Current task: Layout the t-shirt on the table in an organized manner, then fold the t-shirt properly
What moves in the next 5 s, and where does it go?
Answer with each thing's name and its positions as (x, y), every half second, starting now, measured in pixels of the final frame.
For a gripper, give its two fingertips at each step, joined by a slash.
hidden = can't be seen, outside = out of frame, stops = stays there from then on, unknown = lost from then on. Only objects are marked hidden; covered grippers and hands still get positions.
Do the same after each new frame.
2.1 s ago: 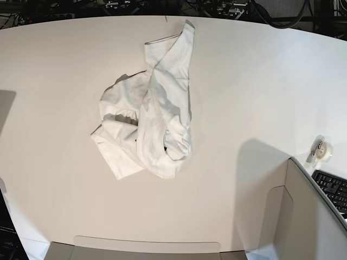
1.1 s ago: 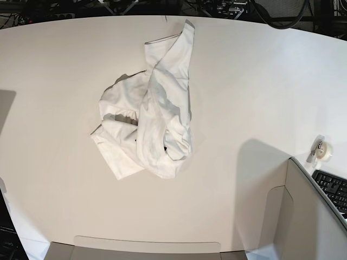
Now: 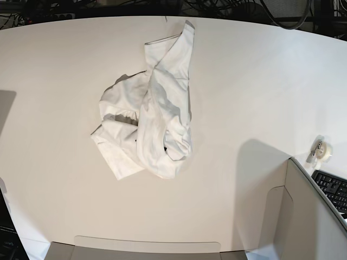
white printed t-shirt: (150, 111) (150, 111) (150, 111) (150, 111) (150, 111) (150, 111) (151, 110) (156, 105) (173, 101) (188, 106) (183, 107)
robot's left gripper: outside (231, 10)/(228, 8) (204, 69)/(194, 63) (167, 98)/(156, 93) (161, 105)/(150, 103) (156, 94)/(146, 92) (171, 96)/(170, 96) (208, 68)/(208, 68) (257, 97)/(256, 97) (268, 125)/(267, 125) (260, 144)/(260, 144)
robot's right gripper: outside (66, 50)/(66, 50) (53, 145)/(39, 145) (93, 170)/(81, 175) (92, 172)/(81, 178) (93, 173)/(82, 179) (104, 166)/(94, 173) (141, 171)/(133, 180) (152, 185)/(144, 194) (176, 143)/(172, 152) (139, 124)/(137, 128)

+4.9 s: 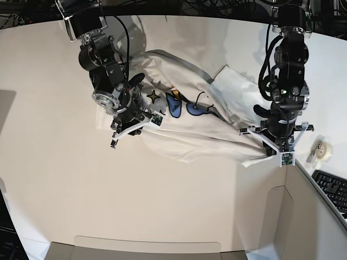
white printed t-shirt: (183, 108) (181, 105) (181, 107) (183, 109) (184, 112) (184, 116) (189, 125) (185, 128) (173, 125) (166, 127) (153, 127)
robot's left gripper: (270, 149)/(270, 149) (247, 139)/(246, 139) (260, 141)/(259, 141) (266, 156)/(266, 156) (269, 164)/(268, 164) (255, 180)/(255, 180) (256, 204)/(255, 204) (226, 218)/(225, 217) (156, 199)/(155, 198) (133, 183)/(133, 182) (108, 193)/(107, 193)
robot's right gripper: (136, 128)/(134, 133) (134, 155)/(128, 161) (155, 164)/(146, 173) (160, 158)/(153, 168) (165, 158)/(157, 163) (185, 162)/(177, 166) (181, 156)/(174, 160) (161, 154)/(153, 158) (135, 131)/(127, 136) (140, 108)/(132, 115) (119, 102)/(111, 109)

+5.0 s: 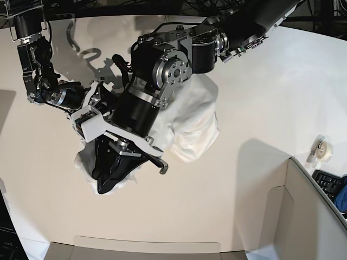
white printed t-shirt: (153, 127) (158, 122) (158, 118) (158, 115) (159, 116) (160, 117) stops
blue cloth: (342, 195) (342, 195) (342, 195) (342, 186) (341, 171) (340, 169) stops
robot's left gripper: (108, 193)/(107, 193) (144, 179)/(144, 178) (124, 169)/(124, 168) (108, 159)/(107, 158) (118, 168)/(118, 167) (133, 176)/(132, 175) (133, 177)/(132, 177) stops
robot's right gripper: (119, 102)/(111, 109) (90, 104)/(82, 111) (92, 121)/(83, 126) (114, 116)/(105, 123) (122, 113)/(115, 122) (124, 103)/(119, 116) (100, 114)/(93, 122) (99, 118)/(91, 127) (107, 120)/(100, 128) (115, 122)/(114, 123) (78, 169)/(78, 169)

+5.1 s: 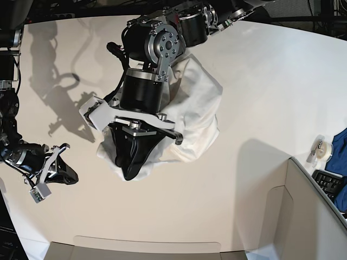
white printed t-shirt: (161, 119) (161, 119) (161, 119) (161, 119) (161, 118) (161, 118) (148, 127) (135, 142) (135, 164) (154, 184) (182, 199)
blue cloth: (339, 168) (339, 168) (339, 168) (341, 171) (344, 173) stops
robot's left gripper: (135, 178)/(135, 177) (136, 177)/(135, 177) (136, 177)/(136, 177) (136, 177)/(135, 177) (135, 177)/(134, 177) (126, 172)/(125, 171) (126, 171)/(125, 171) (134, 190)/(133, 189) (190, 219)/(189, 219) (240, 248)/(239, 248) outside
robot's right gripper: (77, 175)/(77, 175) (96, 126)/(84, 136) (109, 105)/(97, 114) (122, 108)/(110, 121) (141, 103)/(130, 118) (132, 114)/(131, 115) (71, 156)/(70, 157) (54, 187)/(53, 188) (44, 184)/(43, 184) (88, 216)/(87, 217) outside

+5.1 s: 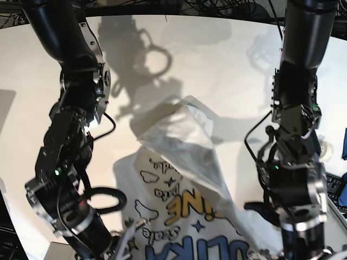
white printed t-shirt: (188, 202) (202, 221) (225, 227) (254, 224) (283, 221) (290, 216) (259, 207) (229, 198) (200, 190) (170, 178) (144, 156)
robot's left gripper: outside outside outside outside outside outside outside outside outside outside (82, 212)/(82, 211)
robot's right gripper: outside outside outside outside (231, 258)/(230, 259) (264, 245)/(264, 247) outside outside outside (66, 250)/(65, 250) (55, 153)/(54, 154)

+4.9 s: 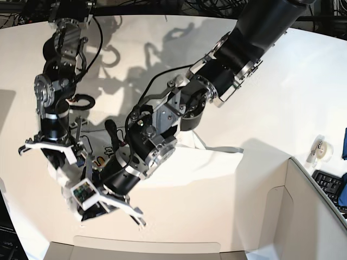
white printed t-shirt: (144, 155) (144, 158) (199, 187) (254, 198) (280, 198) (287, 191) (301, 160) (313, 145) (326, 144) (321, 142) (266, 168)
blue cloth: (344, 173) (345, 192) (345, 192) hidden hidden hidden hidden hidden hidden (345, 192) hidden
robot's left gripper: (87, 224)/(87, 224) (120, 241)/(119, 240) outside outside outside outside outside outside outside outside outside
robot's right gripper: (53, 164)/(52, 164) (71, 166)/(70, 166) (186, 257)/(185, 258) outside outside outside outside (324, 253)/(323, 255) outside outside (180, 231)/(179, 231)

